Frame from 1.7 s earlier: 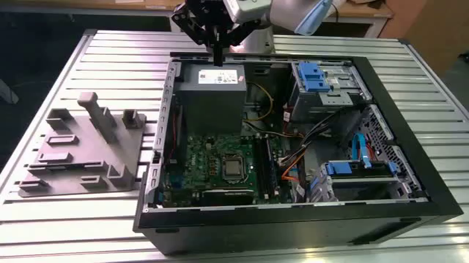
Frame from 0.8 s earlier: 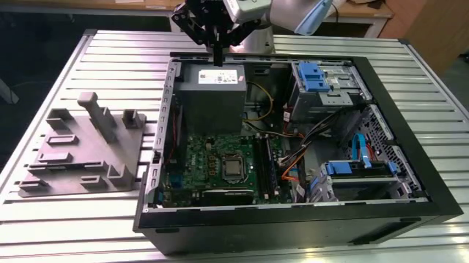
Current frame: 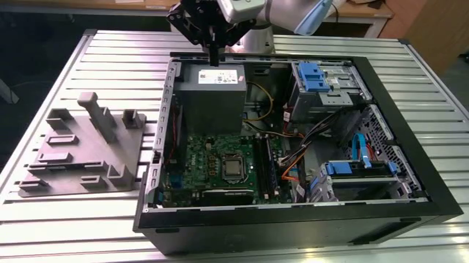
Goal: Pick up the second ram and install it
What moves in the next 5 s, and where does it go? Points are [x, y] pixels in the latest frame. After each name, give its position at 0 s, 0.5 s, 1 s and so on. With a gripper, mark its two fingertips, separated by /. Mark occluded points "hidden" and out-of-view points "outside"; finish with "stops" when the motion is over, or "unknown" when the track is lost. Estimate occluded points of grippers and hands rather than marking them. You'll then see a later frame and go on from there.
gripper: [215, 70]/[215, 70] [209, 70]/[209, 70] [204, 70]/[204, 70] [199, 70]/[199, 70] [193, 71]/[193, 71] [188, 71]/[188, 71] [182, 71]/[182, 71] [176, 72]/[176, 72] [170, 72]/[170, 72] [163, 72]/[163, 72] [156, 73]/[156, 73]

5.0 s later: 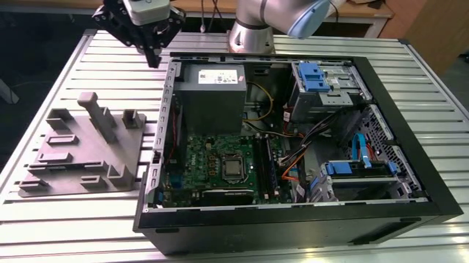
gripper: [156, 73]/[156, 73] [148, 73]/[148, 73] [141, 73]/[141, 73] [134, 74]/[133, 74] [126, 74]/[126, 74] [119, 74]/[119, 74] [112, 75]/[112, 75] [105, 75]/[105, 75] [99, 75]/[99, 75] [92, 76]/[92, 76] [86, 76]/[86, 76]

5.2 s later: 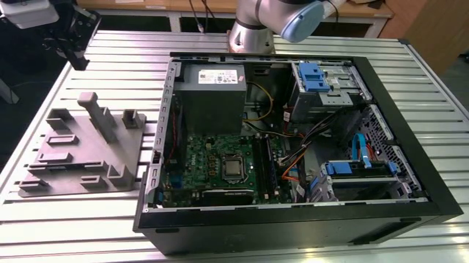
gripper: [84, 77]/[84, 77] [78, 79]/[78, 79] [75, 82]/[75, 82] [73, 86]/[73, 86] [71, 90]/[71, 90] [69, 94]/[69, 94] [67, 99]/[67, 99] [65, 103]/[65, 103] [62, 106]/[62, 106] [59, 110]/[59, 110] [57, 114]/[57, 114]

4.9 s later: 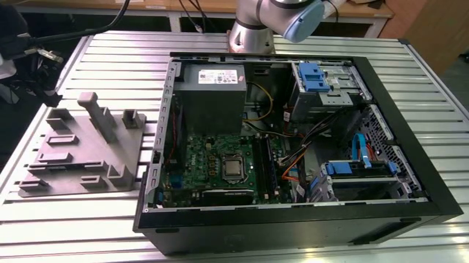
gripper: [58, 113]/[58, 113] [56, 117]/[56, 117] [55, 121]/[55, 121] [54, 125]/[54, 125] [53, 129]/[53, 129] stops

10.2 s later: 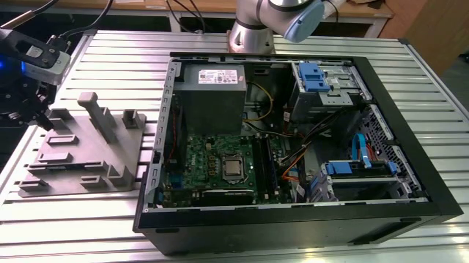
gripper: [51, 137]/[51, 137] [51, 137]/[51, 138] [51, 139]/[51, 139] [52, 140]/[52, 140] [53, 141]/[53, 141] [54, 141]/[54, 141] [57, 142]/[57, 142] [59, 144]/[59, 144] [59, 146]/[59, 146] stops

